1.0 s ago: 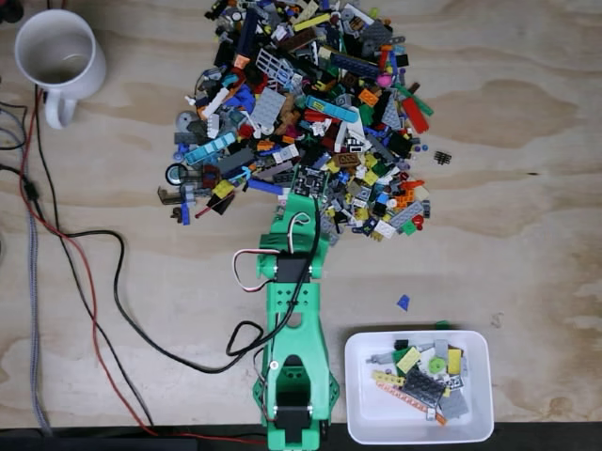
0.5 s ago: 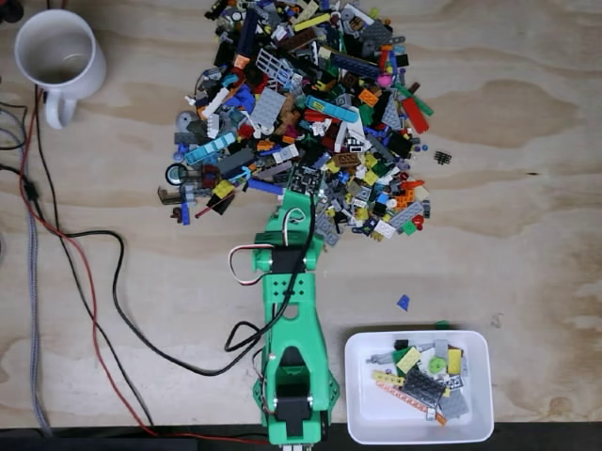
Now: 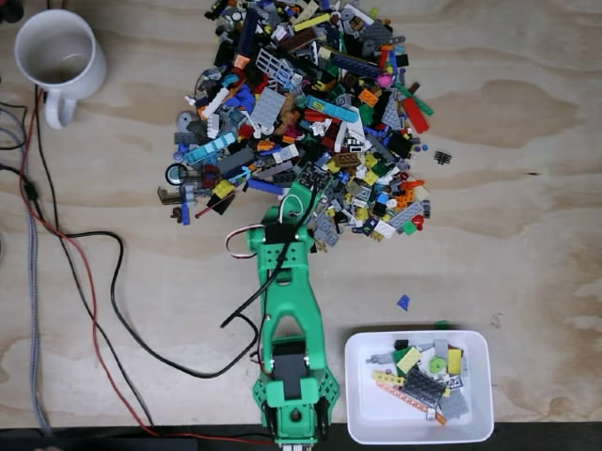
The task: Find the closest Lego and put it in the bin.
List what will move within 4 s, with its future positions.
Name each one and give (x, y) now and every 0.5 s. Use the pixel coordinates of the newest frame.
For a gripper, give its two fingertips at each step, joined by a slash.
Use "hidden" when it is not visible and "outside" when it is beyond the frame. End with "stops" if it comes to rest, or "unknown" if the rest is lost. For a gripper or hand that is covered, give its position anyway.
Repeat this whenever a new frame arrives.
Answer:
gripper: (283, 237)/(289, 242) (284, 237)/(291, 244) (283, 235)/(290, 241) (281, 233)/(287, 238) (282, 232)/(289, 238) (333, 242)/(338, 250) (381, 328)/(382, 338) (406, 364)/(405, 382) (397, 287)/(400, 295)

